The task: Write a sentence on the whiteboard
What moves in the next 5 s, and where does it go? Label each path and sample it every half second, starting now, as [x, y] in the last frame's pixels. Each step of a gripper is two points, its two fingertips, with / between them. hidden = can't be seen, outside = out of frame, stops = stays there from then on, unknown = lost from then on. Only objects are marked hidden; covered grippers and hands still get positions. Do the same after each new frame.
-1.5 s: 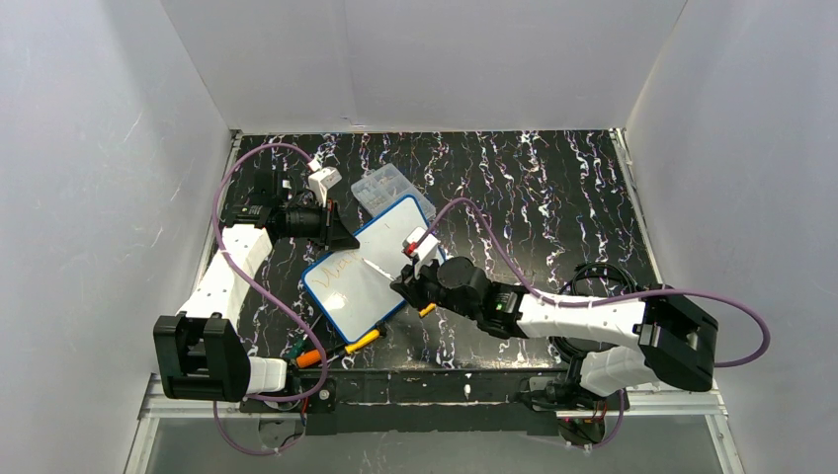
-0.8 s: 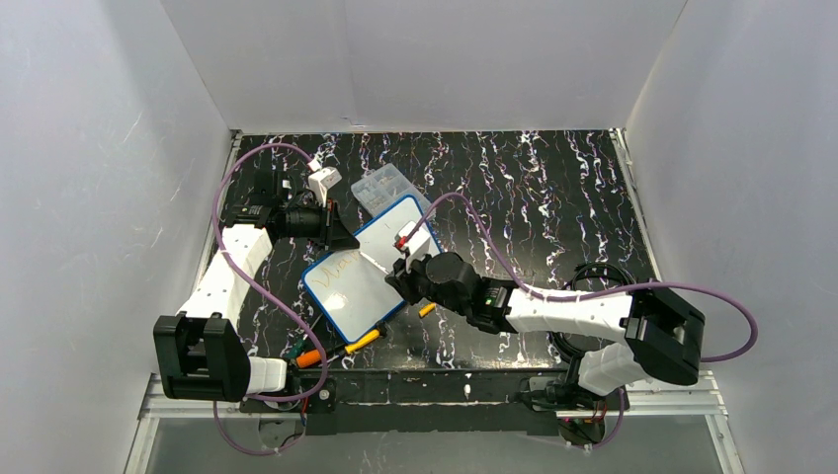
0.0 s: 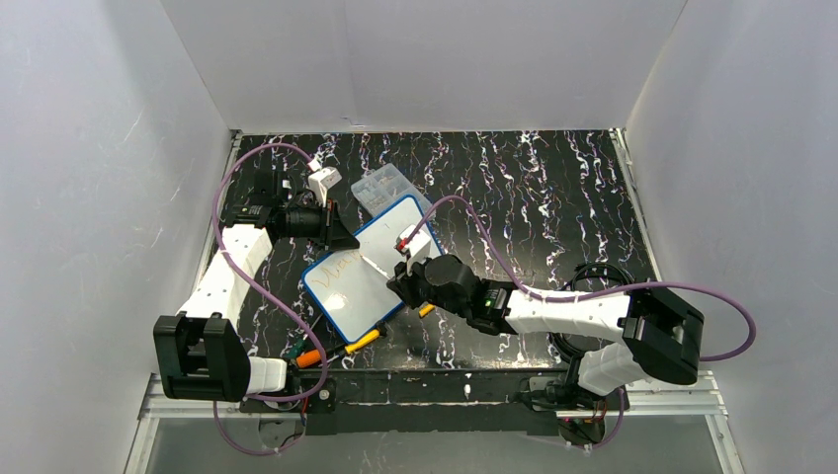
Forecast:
white marker pen: [388, 276] [385, 271] [387, 268] [392, 274] [389, 269] [390, 265] [392, 266] stops

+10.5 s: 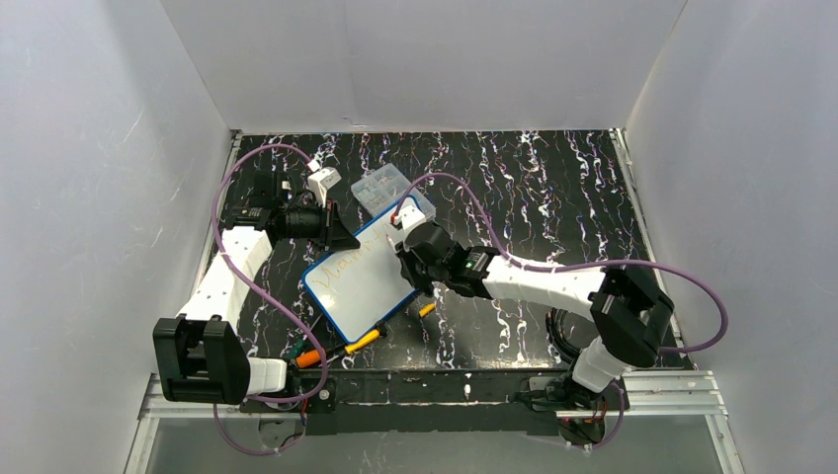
white marker pen: [401, 257] [403, 256] [405, 255] [406, 259] [408, 262] [424, 264] [438, 271] [440, 303] [437, 333] [440, 338] [442, 340]
robot's left gripper: [360, 243]/[361, 244] [360, 243]/[361, 244] [360, 243]/[361, 244] [360, 243]/[361, 244] [359, 243]/[360, 244] [345, 238]/[365, 250] [318, 214]/[349, 232] [382, 256]/[396, 293] [416, 299]/[417, 340] [432, 343]/[431, 351] [429, 348]/[429, 352]
robot's right gripper: [404, 271]/[406, 270] [408, 268]/[411, 267] [408, 272]/[411, 270] [409, 275]/[412, 274] [412, 279]/[415, 277] [419, 272]/[421, 271] [443, 286]/[445, 284] [440, 317]/[441, 316] [440, 349]/[441, 348] [441, 353]/[442, 352] [438, 343]/[442, 334]

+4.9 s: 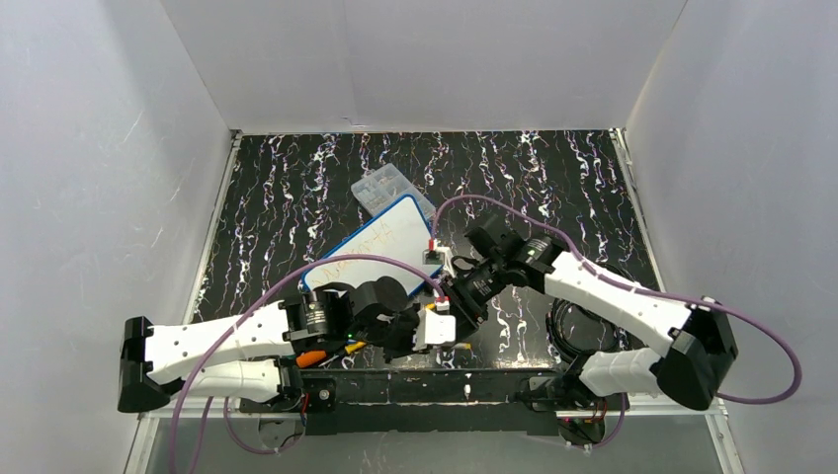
white marker pen: [443, 342] [438, 332] [436, 329] [444, 318] [454, 304] [456, 293] [426, 299] [392, 307] [377, 304] [378, 307] [380, 314]
robot's left gripper: [431, 347]/[430, 351] [430, 335]/[431, 339] [432, 333]/[432, 337] [431, 333]/[432, 336] [406, 273]/[423, 308] [326, 212]/[360, 225] [330, 238]/[350, 245] [337, 242]/[348, 246] [340, 243]/[346, 246] stops
robot's right gripper: [440, 347]/[443, 341] [432, 332]/[437, 323] [431, 330]/[433, 325] [432, 329]/[433, 328] [449, 303]/[450, 302] [453, 294]/[455, 293] [419, 295]/[421, 293] [380, 306]/[382, 304] [370, 303]/[372, 301] [372, 305]/[374, 302] [373, 313]/[375, 310]

